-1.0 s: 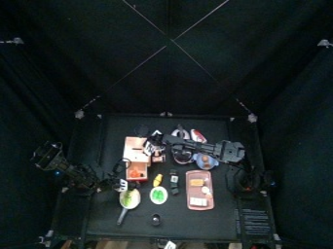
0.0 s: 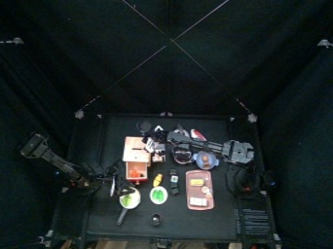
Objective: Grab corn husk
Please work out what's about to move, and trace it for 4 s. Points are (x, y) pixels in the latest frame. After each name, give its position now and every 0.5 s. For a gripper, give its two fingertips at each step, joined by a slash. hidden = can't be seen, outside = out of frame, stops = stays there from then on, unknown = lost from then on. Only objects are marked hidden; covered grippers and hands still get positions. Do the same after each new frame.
robot's left gripper: (133, 185)/(133, 191) (131, 179)/(127, 190) (131, 169)/(128, 181) (129, 167)/(126, 179) stops
robot's right gripper: (142, 142)/(143, 141) (149, 158)/(149, 157) (158, 185)/(159, 184) (162, 202)/(163, 198) (158, 203)/(163, 195) (156, 197)/(162, 188) (157, 200)/(164, 191) (157, 200)/(163, 191) (158, 198)/(162, 193)

